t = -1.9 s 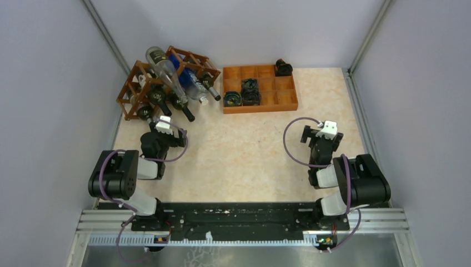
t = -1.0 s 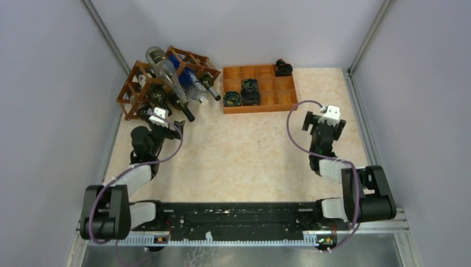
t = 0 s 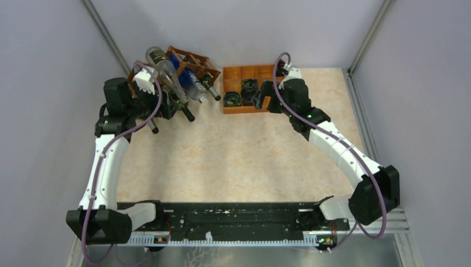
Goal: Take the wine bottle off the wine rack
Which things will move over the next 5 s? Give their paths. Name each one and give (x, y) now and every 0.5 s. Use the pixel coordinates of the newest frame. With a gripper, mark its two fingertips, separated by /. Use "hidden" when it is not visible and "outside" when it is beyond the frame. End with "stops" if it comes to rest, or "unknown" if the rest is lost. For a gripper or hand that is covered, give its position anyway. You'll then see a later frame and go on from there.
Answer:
robot's left gripper: (161, 99)/(179, 104) (153, 99)/(164, 100) (145, 107)/(154, 107) (147, 109)/(157, 109) (146, 109)/(157, 109) (145, 108)/(156, 108) (144, 108)/(157, 108) (141, 108)/(162, 112) (141, 108)/(160, 112) (144, 108)/(160, 111) (146, 108)/(160, 111)
robot's right gripper: (252, 99)/(272, 101) (197, 97)/(216, 92) (177, 106)/(193, 100) (174, 106)/(188, 100) (172, 98)/(183, 94) (172, 98)/(181, 96) (176, 98)/(181, 98) (180, 103)/(185, 102) (184, 109)/(189, 108) (179, 112)/(184, 111) (175, 113)/(181, 113)

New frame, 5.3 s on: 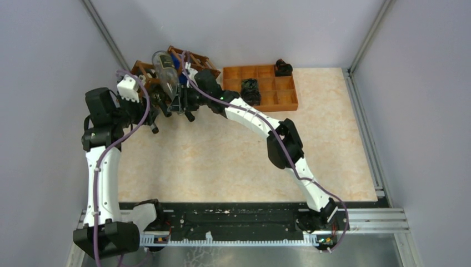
clear glass bottle: (167, 75) (167, 75) (168, 77) (172, 82) (177, 85) (176, 113) (210, 150) (221, 149) (221, 137) (251, 132) (268, 122)
robot's left gripper: (145, 107)/(159, 110) (144, 106)/(158, 109) (144, 105)/(157, 108) (144, 107)/(160, 112) (145, 106)/(161, 113) (146, 106)/(164, 117) (151, 112)/(169, 126) (156, 118)/(172, 131) stops
robot's right gripper: (167, 112)/(174, 111) (164, 110)/(172, 109) (169, 113)/(174, 113) (182, 110)/(187, 110) (189, 112)/(193, 113) (197, 111)/(200, 112) (202, 122)/(206, 122) (217, 124)/(221, 123) (234, 115)/(239, 115) (255, 107)/(261, 106) (271, 91)/(279, 89)

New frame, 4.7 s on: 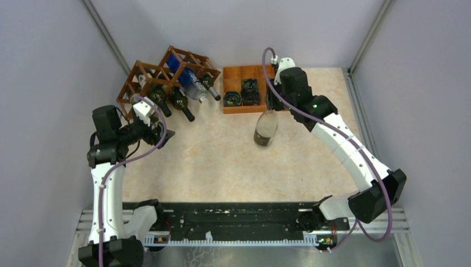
clear glass bottle: (266, 127) (269, 118) (270, 109) (269, 106) stops
robot's left gripper: (159, 119)/(174, 132) (159, 119)/(175, 132) (159, 119)/(175, 132) (159, 119)/(175, 132) (159, 118)/(175, 131) (158, 117)/(175, 130) (160, 114)/(175, 126) (180, 98)/(190, 117) (191, 94)/(192, 115) (196, 86)/(193, 105) (198, 85)/(193, 103)
robot's right gripper: (267, 99)/(274, 97) (268, 89)/(275, 87) (265, 81)/(272, 79) (263, 77)/(274, 76) (263, 74)/(287, 73) (265, 111)/(287, 109) (237, 126)/(256, 122) (227, 145)/(245, 139) (240, 155)/(258, 149) (242, 156)/(260, 150) (246, 155)/(264, 150)

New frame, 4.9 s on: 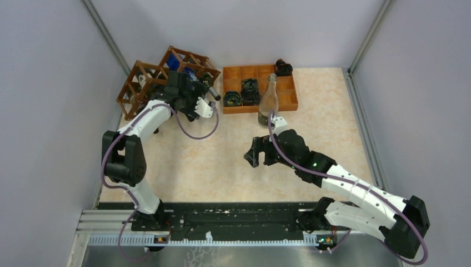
blue square bottle: (187, 77) (187, 77) (187, 78) (193, 90) (204, 113) (210, 127) (214, 137) (218, 148) (220, 157) (222, 156) (228, 157)
robot's left gripper: (198, 85)/(192, 103) (198, 83)/(193, 98) (197, 85)/(192, 97) (205, 99)/(198, 111) (207, 116)/(199, 128) (212, 129)/(203, 139) (215, 138)/(206, 150) (216, 141)/(210, 158) (215, 146)/(210, 164) (216, 146)/(211, 164) (219, 130)/(216, 158)
robot's right gripper: (245, 155)/(263, 150) (251, 155)/(269, 149) (252, 155)/(270, 150) (253, 155)/(271, 150) (254, 155)/(273, 150) (256, 154)/(275, 149) (254, 154)/(273, 144) (237, 159)/(250, 141) (221, 172)/(228, 149) (211, 170)/(216, 148) (216, 162)/(222, 148)

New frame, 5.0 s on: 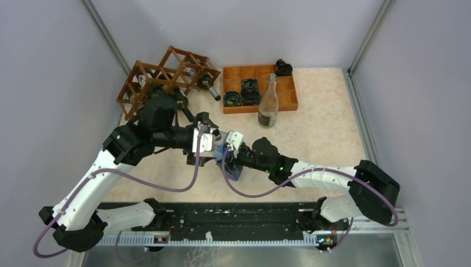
blue square bottle: (228, 157) (242, 128) (241, 111) (240, 106) (244, 104) stops
robot's left gripper: (219, 129)/(216, 157) (210, 119)/(217, 145) (193, 113)/(204, 134) (189, 118)/(200, 139) (188, 118)/(199, 139) (189, 117)/(199, 138) (182, 112)/(193, 131) (155, 118)/(170, 133) (152, 116)/(162, 134) (158, 109)/(161, 127) (159, 108)/(160, 121)
robot's right gripper: (217, 161)/(223, 147) (235, 124)/(248, 118) (231, 106)/(244, 103) (233, 101)/(247, 99) (235, 101)/(252, 99) (234, 99)/(256, 98) (241, 117)/(263, 116) (241, 141)/(262, 140) (241, 150)/(259, 147) stops

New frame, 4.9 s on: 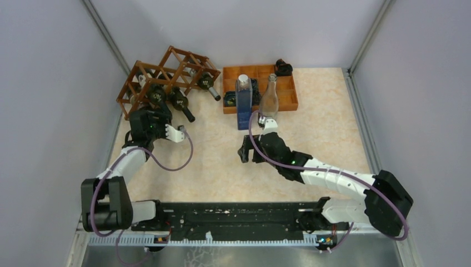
dark green wine bottle with white label: (152, 89) (152, 89) (152, 89) (152, 89) (152, 89) (152, 89) (151, 86) (149, 83) (149, 83) (154, 93) (159, 104)
robot's left gripper: (159, 109)/(160, 122) (159, 107)/(159, 117) (159, 110)/(159, 112) (158, 112)/(158, 112) (160, 111)/(159, 126) (158, 105)/(159, 121) (158, 98)/(159, 113) (162, 97)/(161, 107) (164, 97)/(164, 102) (167, 109)/(166, 114) (169, 124)/(168, 128)

